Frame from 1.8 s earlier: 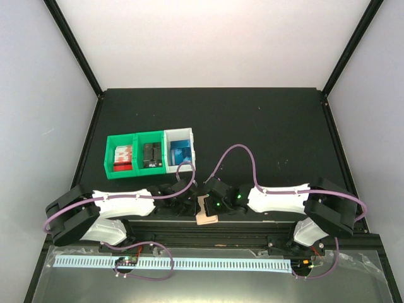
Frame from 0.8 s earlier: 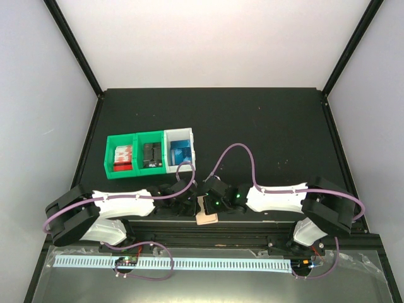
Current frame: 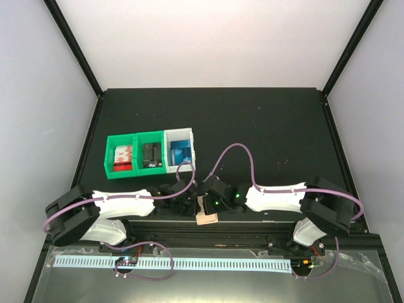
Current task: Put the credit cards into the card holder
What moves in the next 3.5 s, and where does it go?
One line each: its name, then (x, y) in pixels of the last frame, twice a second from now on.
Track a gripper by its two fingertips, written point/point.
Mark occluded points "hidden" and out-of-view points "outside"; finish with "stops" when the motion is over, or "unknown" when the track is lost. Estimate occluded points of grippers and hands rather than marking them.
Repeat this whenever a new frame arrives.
light pink card holder: (206, 210) (206, 210) (206, 210) (206, 210) (206, 210) (206, 210) (209, 196) (209, 196)
left gripper: (201, 208)/(200, 211) (201, 208)/(200, 211) (201, 208)/(200, 211) (201, 208)/(201, 210) (200, 204)/(200, 208) (201, 208)/(200, 211) (205, 196)/(204, 199) (191, 174)/(189, 186)
right gripper: (203, 203)/(204, 205) (203, 203)/(203, 206) (202, 208)/(202, 211) (207, 208)/(207, 212) (213, 202)/(213, 205) (211, 208)/(211, 211) (214, 194)/(214, 197) (238, 174)/(241, 187)

